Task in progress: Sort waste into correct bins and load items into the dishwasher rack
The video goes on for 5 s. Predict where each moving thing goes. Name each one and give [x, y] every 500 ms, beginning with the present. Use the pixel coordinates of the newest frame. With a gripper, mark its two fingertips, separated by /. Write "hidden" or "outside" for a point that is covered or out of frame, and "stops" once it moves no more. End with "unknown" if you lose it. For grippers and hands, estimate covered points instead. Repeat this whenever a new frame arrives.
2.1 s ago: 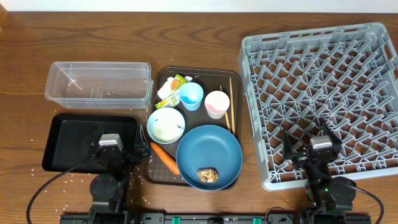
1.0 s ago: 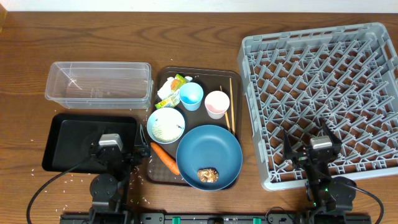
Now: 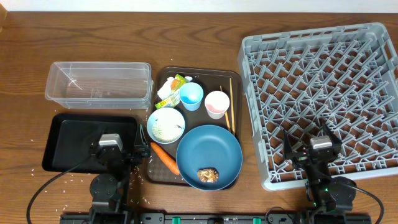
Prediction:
light blue cup: [192, 96] [192, 96] [192, 96] [192, 96] [192, 96] [192, 96] [192, 96] [192, 96] [195, 94] [206, 92] [217, 90]
left gripper: [101, 128]/[141, 125] [116, 123]/[151, 126] [123, 115]/[156, 119] [155, 83]/[167, 99] [189, 77]/[189, 98] [194, 82]/[193, 100] [190, 85]/[188, 98] [189, 87]/[188, 98] [191, 88]/[191, 95] [198, 85]/[199, 91] [205, 83]/[207, 87]
right gripper: [285, 132]/[323, 123] [275, 135]/[313, 122] [278, 126]/[317, 112] [277, 102]/[289, 92] [274, 99]/[270, 90] [274, 101]/[270, 92] [274, 101]/[271, 93] [274, 101]/[271, 93] [272, 101]/[270, 91] [265, 101]/[268, 86] [257, 101]/[266, 81]

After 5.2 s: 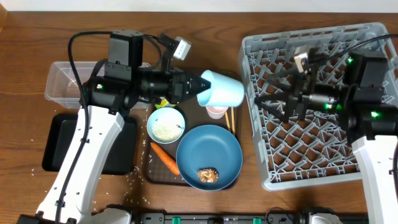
light blue cup: [220, 90] [223, 100] [234, 92] [266, 94] [306, 110] [347, 125] [363, 131] [363, 130] [363, 130] [363, 130] hidden
pink cup: [217, 105] hidden [217, 105] [217, 105] [217, 105] [217, 105] [217, 105] [216, 104] [213, 104] [208, 98] [209, 92]
left gripper: [208, 82]/[210, 85] [207, 89]/[208, 93] [203, 82]/[203, 88] [198, 76]/[198, 82] [195, 74]/[195, 80] [191, 73]/[191, 77] [197, 76]/[196, 87] [206, 83]/[205, 103] [206, 92]/[206, 103] [200, 91]/[199, 98] [199, 86]/[199, 91]
right gripper: [255, 101]/[266, 80] [236, 119]/[240, 85] [233, 111]/[245, 80] [262, 110]/[273, 83] [304, 122]/[308, 99] [345, 133]/[342, 114] [343, 122]/[336, 106] [317, 100]/[309, 86] [310, 100]/[303, 87] [307, 99]/[300, 87] [276, 94]/[283, 78]

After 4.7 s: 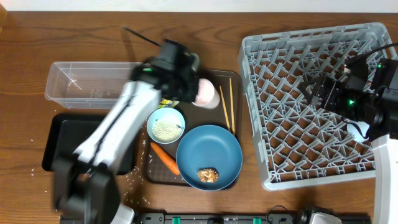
pink cup: [205, 94] [213, 91] [213, 95] [217, 93] [253, 84] [331, 97] [342, 129] [334, 139] stops
left gripper: [195, 88]/[195, 95] [201, 84]/[202, 88] [197, 86]/[197, 90] [198, 85]/[198, 90] [199, 79]/[199, 84] [191, 73]/[191, 77] [192, 73]/[192, 77] [192, 73]/[192, 77] [187, 79]/[185, 92] [185, 83]/[181, 103] [185, 86]/[181, 102]
right gripper: [307, 99]/[300, 86] [256, 91]/[271, 73] [222, 122]/[230, 85] [218, 111]/[233, 81] [251, 99]/[266, 76] [324, 104]/[337, 90] [335, 129]/[341, 115] [339, 136]/[328, 123] [312, 101]/[306, 85] [292, 99]/[286, 83] [293, 103]/[287, 88]

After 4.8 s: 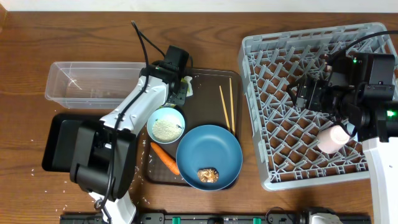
yellow-green foil wrapper: [172, 93] [174, 92] [176, 91] hidden [124, 90] stops
left gripper: [185, 85]/[180, 103] [186, 86]/[182, 101] [188, 87]/[184, 100] [181, 81]/[178, 94] [144, 78]/[141, 89] [132, 78]/[129, 92] [142, 65]/[138, 83] [193, 73]/[189, 92] [194, 80]/[189, 95] [196, 83]/[192, 95] [181, 76]/[177, 87]

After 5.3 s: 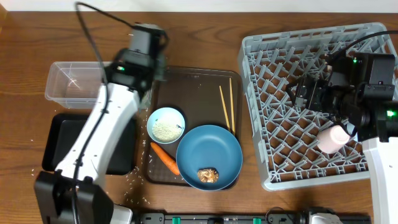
orange carrot: [165, 159] [165, 159] [165, 159] [165, 159] [165, 161] [164, 162] [163, 165] [162, 168] [162, 167] [158, 169] [158, 169]
left gripper: [159, 70]/[156, 80] [140, 75]/[138, 89] [145, 83]/[143, 105] [160, 115]/[158, 134] [162, 132]/[157, 148] [164, 149]/[156, 162] [163, 156]/[153, 168] [158, 156]/[147, 167] [153, 152]/[140, 167] [168, 165]/[152, 176] [167, 167]/[154, 175]

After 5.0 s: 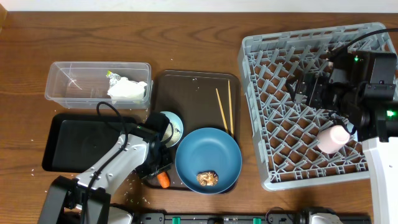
orange carrot: [158, 169] [141, 166] [109, 157] [103, 162] [103, 163] [103, 163] [103, 163] [103, 163] [103, 163] hidden [103, 163]
dark blue plate: [208, 161] [208, 161] [208, 161] [208, 161] [208, 161] [208, 161] [208, 160] [207, 156] [188, 148] [116, 135] [78, 136]
brown food scrap: [207, 179] [207, 179] [207, 179] [207, 179] [207, 179] [207, 179] [207, 178] [211, 173] [203, 163] [136, 141] [93, 133]
left gripper: [167, 167]/[154, 175] [149, 162]/[137, 170] [117, 154]/[110, 165] [119, 137]/[105, 158] [153, 128]/[151, 148] [185, 150]/[184, 163] [187, 153]/[183, 162] [186, 153]/[182, 161] [166, 150]/[162, 158] [107, 142]/[103, 151] [80, 137]/[76, 146]

